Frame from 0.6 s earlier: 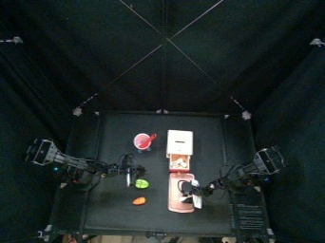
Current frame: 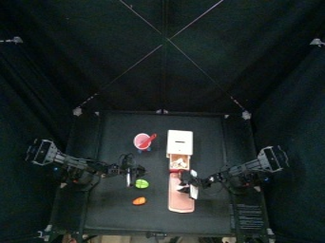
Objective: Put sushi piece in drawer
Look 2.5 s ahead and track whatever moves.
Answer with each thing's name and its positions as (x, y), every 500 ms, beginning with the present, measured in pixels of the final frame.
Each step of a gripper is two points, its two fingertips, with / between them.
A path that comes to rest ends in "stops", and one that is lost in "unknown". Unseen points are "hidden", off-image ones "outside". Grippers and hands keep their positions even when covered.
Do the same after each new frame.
white sushi piece: (181, 188) (181, 163) (183, 161) (180, 161) stops
right gripper: (177, 191)/(178, 185) (178, 166)/(182, 161) (180, 163)/(184, 158) stops

